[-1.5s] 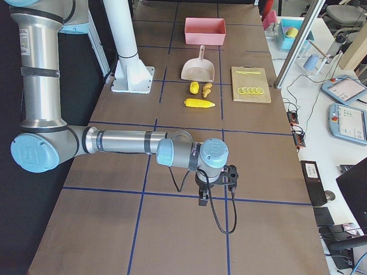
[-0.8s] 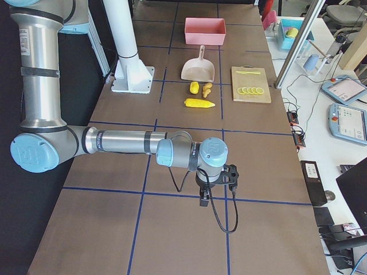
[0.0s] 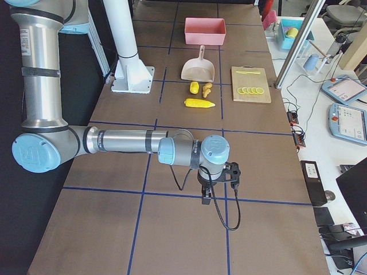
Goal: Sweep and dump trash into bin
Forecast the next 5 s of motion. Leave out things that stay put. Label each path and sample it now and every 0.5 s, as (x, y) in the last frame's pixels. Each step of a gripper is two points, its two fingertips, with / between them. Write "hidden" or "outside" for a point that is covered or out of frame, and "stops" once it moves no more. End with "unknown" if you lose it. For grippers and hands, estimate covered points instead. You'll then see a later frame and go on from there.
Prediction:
white hand brush with dark bristles: hidden hidden hidden (184, 147) (184, 147) (184, 147) (184, 147) (184, 147) (184, 147) (185, 145) (188, 138)
robot's left gripper: outside outside outside/(218, 5) (224, 12)/(217, 15) (224, 19)/(215, 22) (223, 21)/(214, 23) (223, 22)/(214, 24) (222, 23)/(213, 25) (222, 23)/(213, 25) (222, 24)/(213, 26) (220, 27)/(211, 29)
robot's right gripper: (205, 179)/(205, 199) (209, 170)/(210, 190) (209, 158)/(211, 177) (210, 143)/(211, 160) (205, 133)/(205, 149) (189, 130)/(188, 144) (179, 133)/(177, 147) (174, 138)/(172, 152) (172, 141)/(170, 152) (170, 145)/(169, 150) (172, 141)/(171, 145)

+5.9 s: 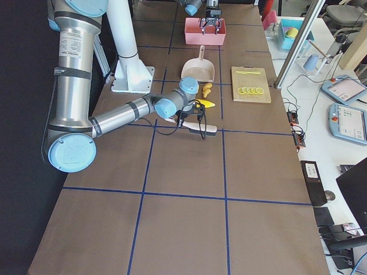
white hand brush with dark bristles: (194, 127) (195, 120) (196, 116) (196, 114) (197, 112) (196, 111) (196, 110) (196, 110) (195, 109) (193, 108) (192, 105)
robot's left gripper: (214, 37)/(202, 37) (212, 43)/(200, 44) (208, 45)/(196, 46) (204, 49)/(192, 49) (205, 51)/(194, 51) (206, 53)/(195, 53) (202, 57)/(193, 56) (202, 56)/(197, 56) stops
robot's right gripper: (180, 123)/(179, 127) (182, 115)/(181, 119) (182, 113)/(182, 116) (183, 111)/(183, 114) (183, 110)/(182, 113) (183, 109)/(182, 112) (183, 108)/(182, 112) (183, 108)/(182, 112) (182, 107)/(182, 111) (180, 106)/(179, 110) (177, 107)/(176, 110)

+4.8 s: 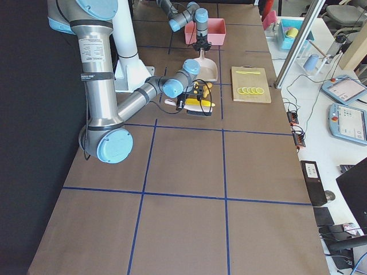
white hand brush with dark bristles: (191, 108) (192, 102) (193, 97) (194, 92) (194, 88) (193, 83) (194, 80) (197, 76) (202, 72) (205, 69) (198, 74)
yellow corn cob: (200, 103) (200, 99) (200, 96) (199, 93) (198, 91) (197, 88) (196, 84) (196, 81) (196, 79) stops
small yellow toy vegetable: (194, 88) (194, 87) (194, 86) (194, 84) (193, 80) (192, 77) (192, 74) stops
tan ginger root: (207, 89) (208, 87) (208, 85) (209, 83) (209, 80) (210, 78) (209, 75) (208, 73) stops
robot's right gripper: (178, 106)/(177, 110) (177, 105)/(177, 108) (179, 98)/(179, 101) (181, 92)/(181, 94) (179, 85)/(180, 88) (180, 82)/(180, 85) (181, 81)/(181, 84) (185, 76)/(185, 79) (189, 70)/(189, 73) (193, 70)/(193, 72) (188, 71)/(188, 74)

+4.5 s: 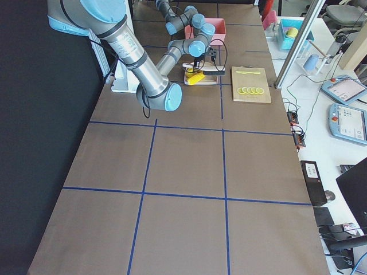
white hand brush with dark bristles: (206, 69) (198, 74) (190, 79) (185, 82) (185, 81) (187, 81) (188, 80) (191, 79) (194, 77) (196, 78) (198, 79)
robot's right gripper: (193, 69)/(193, 72) (188, 71)/(188, 73) (178, 78)/(178, 80) (171, 84)/(171, 86) (173, 83)/(173, 85) (175, 82)/(175, 85) (175, 82)/(176, 84) (177, 81)/(177, 84) (181, 79)/(182, 81) (183, 80)/(183, 82) (185, 81)/(185, 83)

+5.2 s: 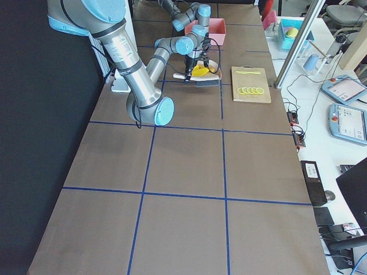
white hand brush with dark bristles: (199, 80) (201, 82) (203, 84) (204, 85) (204, 85) (204, 85) (203, 85) stops
beige dustpan: (205, 68) (212, 59) (220, 51) (224, 41) (222, 29) (221, 17) (219, 10) (216, 6) (213, 2) (210, 0) (208, 1)
yellow corn cob: (201, 72) (208, 64) (216, 56) (220, 46) (220, 34) (219, 22) (218, 14) (215, 9) (213, 3) (209, 1) (206, 3)
small yellow toy vegetable: (196, 68) (203, 60) (210, 51) (213, 41) (212, 29) (211, 17) hidden hidden hidden hidden hidden
tan ginger root: (210, 69) (217, 60) (223, 51) (225, 41) (223, 28) (221, 15) hidden hidden hidden hidden hidden
robot's left gripper: (202, 59)/(198, 59) (205, 54)/(201, 55) (211, 46)/(207, 46) (212, 30)/(208, 30) (208, 15)/(204, 16) (208, 5)/(204, 6) outside outside outside outside outside
robot's right gripper: (185, 81)/(185, 84) (187, 85)/(188, 87) (190, 87)/(190, 90) (191, 87)/(191, 90) (191, 87)/(191, 90) (190, 87)/(191, 90) (189, 88)/(189, 90) stops

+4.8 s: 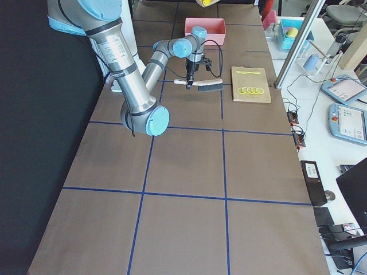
white hand brush with dark bristles: (201, 85) (200, 87) (199, 90) (198, 93) (195, 99) (191, 104) (187, 111) (186, 121) (185, 129) (184, 136) (185, 143)
beige dustpan: (208, 1) (208, 2) (208, 3) (208, 5) (208, 5) (210, 5) (210, 4) (209, 3) (209, 5) (209, 6) (211, 8)
yellow corn cob: (206, 1) (206, 4) (205, 7) (205, 9) hidden hidden hidden hidden hidden hidden hidden
small yellow toy vegetable: hidden hidden hidden (199, 5) (200, 8) (201, 9) (202, 11) (203, 17) (205, 28) (206, 33) (205, 33)
tan ginger root: hidden hidden hidden (207, 5) (214, 23) (218, 32) stops
robot's right gripper: (187, 87)/(187, 89) (187, 87)/(188, 90) (185, 91)/(186, 94) (184, 93)/(184, 96) (181, 98)/(181, 101) (175, 104)/(175, 107) (171, 110)/(171, 114) (171, 120)/(171, 124) (169, 129)/(169, 133) (170, 137)/(170, 141) (172, 142)/(171, 145)

